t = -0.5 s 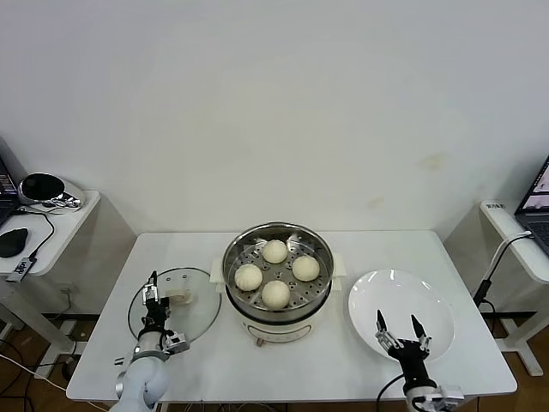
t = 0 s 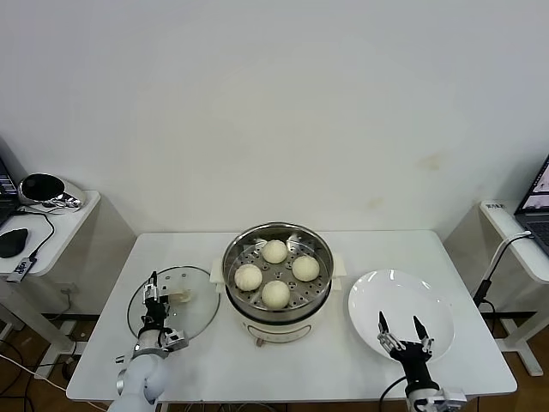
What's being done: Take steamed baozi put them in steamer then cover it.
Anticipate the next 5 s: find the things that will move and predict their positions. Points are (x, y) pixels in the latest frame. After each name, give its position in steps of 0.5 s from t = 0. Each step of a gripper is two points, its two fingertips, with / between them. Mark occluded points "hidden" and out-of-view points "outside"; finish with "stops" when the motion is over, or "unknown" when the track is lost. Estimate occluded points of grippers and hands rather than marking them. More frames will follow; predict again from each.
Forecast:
glass lid with cream handle: (174, 305) (161, 299) (147, 293) (134, 288) (131, 272) (183, 263) (242, 252) (279, 256) (282, 263) (280, 265) (278, 266)
robot's left gripper: (154, 269)/(165, 286) (156, 276)/(160, 282) (146, 277)/(147, 278) (114, 262)/(115, 264) (100, 241)/(102, 243) (155, 230)/(157, 233) (221, 217)/(222, 220) (267, 220)/(269, 222) (271, 225)/(272, 228) (268, 231)/(269, 233) (267, 231)/(267, 234)
robot's right gripper: (413, 315)/(381, 310) (411, 318)/(379, 312) (408, 313)/(375, 309) (413, 311)/(380, 306) (423, 308)/(389, 304) (430, 314)/(395, 309) (430, 323)/(395, 317) (428, 326)/(394, 320) stops

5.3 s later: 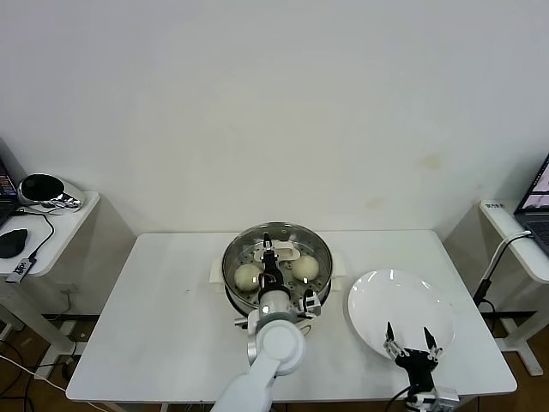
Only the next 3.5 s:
robot's left gripper: (267, 233)/(267, 235) (268, 230)/(272, 242) (258, 227)/(270, 253) (229, 224)/(256, 247) (156, 274)/(195, 283) (158, 340)/(196, 346) (159, 363)/(198, 368) unknown
robot's right gripper: (423, 327)/(389, 321) (423, 327)/(389, 321) (422, 327)/(388, 321) (415, 324)/(381, 320) (400, 328)/(366, 328) (398, 339)/(363, 342) (404, 343)/(368, 347) unknown

